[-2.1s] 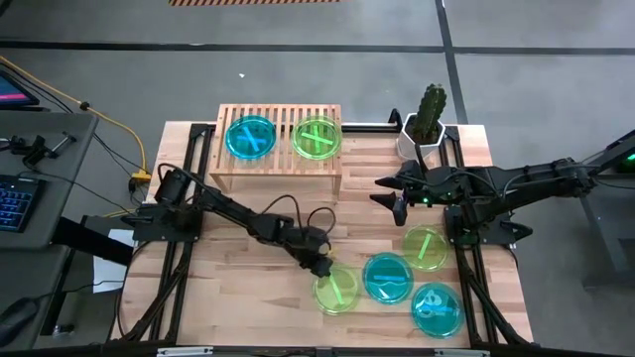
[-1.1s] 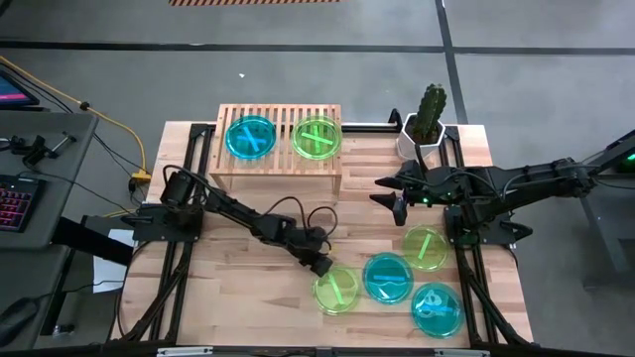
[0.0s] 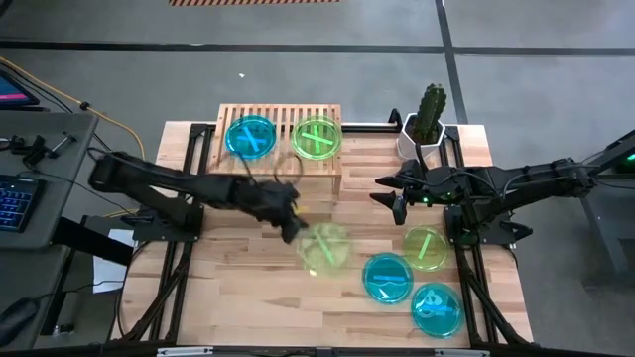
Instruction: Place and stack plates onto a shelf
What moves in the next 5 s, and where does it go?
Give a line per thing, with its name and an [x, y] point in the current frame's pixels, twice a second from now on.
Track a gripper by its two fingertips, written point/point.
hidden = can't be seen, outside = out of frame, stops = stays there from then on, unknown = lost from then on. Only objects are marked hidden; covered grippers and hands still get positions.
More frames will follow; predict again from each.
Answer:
green translucent plate: [323, 249] [315, 145] [317, 140] stops
robot's left gripper: [307, 225]/[307, 225] [289, 139]/[289, 139] [302, 122]/[302, 122] [297, 125]/[297, 125] [294, 124]/[296, 124] [293, 122]/[297, 124] [287, 106]/[294, 109] [281, 118]/[283, 126] [259, 157]/[256, 166] stops
robot's right gripper: [370, 195]/[375, 183] [370, 191]/[376, 179] [370, 191]/[376, 179] [370, 191]/[376, 179] [370, 191]/[376, 179] [370, 191]/[376, 179] [370, 190]/[376, 179] [369, 183]/[375, 173] [369, 183]/[375, 172] [382, 247]/[388, 241] [416, 291]/[429, 286]

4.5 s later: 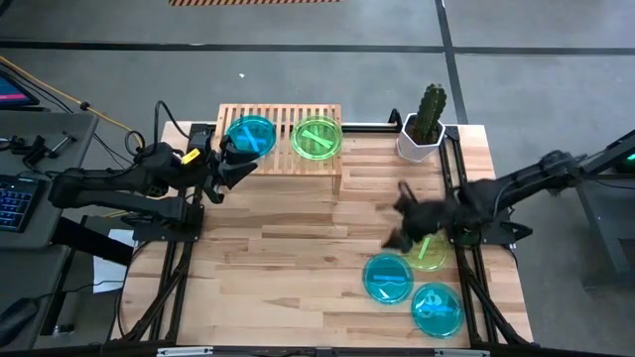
blue translucent plate: [388, 278] [388, 278] [387, 277] [386, 277] [385, 276] [384, 276] [383, 276] [383, 276] [384, 276] [385, 277] [366, 279]
robot's right gripper: [382, 247]/[388, 241] [416, 291]/[429, 286] [404, 283]/[415, 281] [402, 279]/[415, 276] [402, 272]/[414, 268] [400, 277]/[413, 274] [400, 273]/[406, 271] [401, 270]/[406, 269] [401, 272]/[407, 271] [404, 271]/[404, 271] [386, 266]/[386, 265]

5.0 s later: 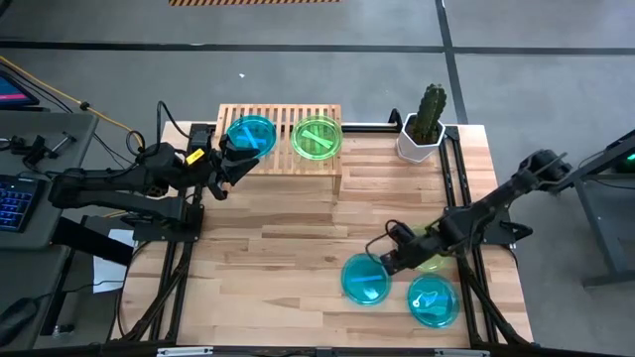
blue translucent plate: [366, 279] [366, 279] [366, 279] [366, 279] [366, 279] [360, 281] [350, 277] [336, 262] [313, 208] [281, 141] [250, 131]
robot's left gripper: [260, 152]/[258, 160] [260, 152]/[258, 159] [260, 152]/[258, 159] [259, 151]/[258, 159] [259, 150]/[258, 158] [259, 150]/[258, 158] [258, 148]/[257, 156] [251, 143]/[249, 150] [205, 118]/[200, 127] [211, 119]/[207, 129] [211, 120]/[207, 130]
robot's right gripper: [386, 266]/[386, 265] [394, 270]/[394, 270] [394, 279]/[398, 277] [390, 273]/[395, 272] [384, 278]/[389, 278] [385, 276]/[385, 276] [373, 274]/[373, 274] [363, 257]/[363, 257] [341, 219]/[341, 219] [307, 134]/[307, 134] [269, 126]/[269, 126]

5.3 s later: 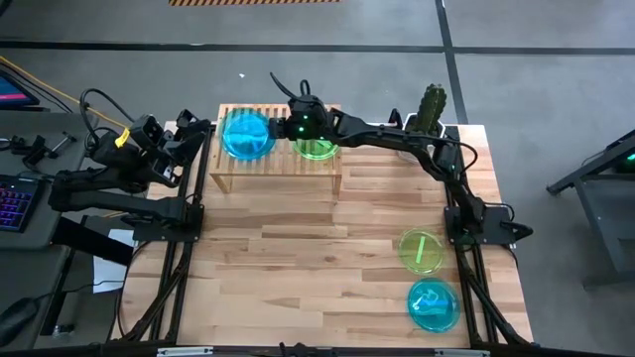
robot's left gripper: [212, 123]/[206, 133] [212, 123]/[206, 133] [218, 127]/[213, 137] [245, 141]/[243, 151] [254, 141]/[253, 149] stops
robot's right gripper: [269, 128]/[269, 128] [270, 128]/[276, 128] [288, 136]/[296, 128] [343, 198]/[348, 187] [381, 218]/[391, 211] [430, 267]/[443, 261] [436, 258]/[451, 256] [433, 250]/[448, 251] [424, 253]/[438, 255] [418, 258]/[432, 259] [395, 255]/[409, 256]

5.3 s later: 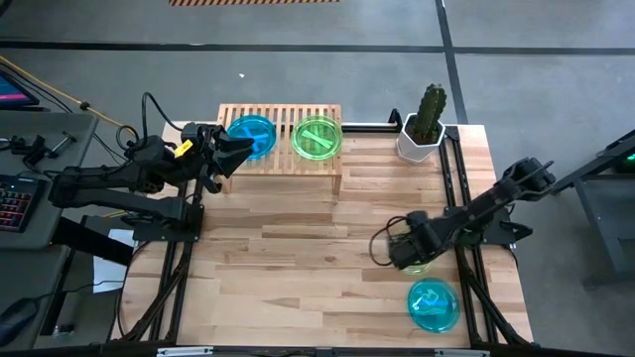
green translucent plate: [413, 251] [413, 251] [407, 250] [391, 246] [380, 243] [373, 238] [359, 227] [343, 201] [325, 137] [318, 133] [319, 136]
robot's right gripper: [405, 244]/[420, 243] [428, 253]/[444, 252] [416, 259]/[429, 260] [399, 252]/[407, 253] [393, 244]/[401, 246] [398, 242]/[399, 242] [388, 246]/[388, 246] [366, 201]/[366, 201] [349, 133]/[349, 133] [342, 128]/[342, 128] [344, 131]/[344, 131]

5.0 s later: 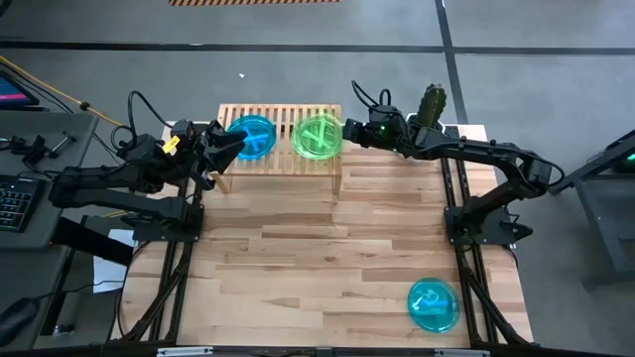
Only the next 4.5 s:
robot's left gripper: [247, 134]/[244, 142] [247, 134]/[244, 142] [249, 137]/[247, 145] [257, 141]/[256, 149] stops
robot's right gripper: [344, 131]/[344, 131] [336, 133]/[343, 135] [351, 153]/[358, 149] [377, 191]/[383, 184] [407, 258]/[411, 248] [430, 292]/[430, 279] [428, 284]/[426, 271] [432, 289]/[430, 276] [430, 283]/[430, 280] [430, 290]/[430, 290]

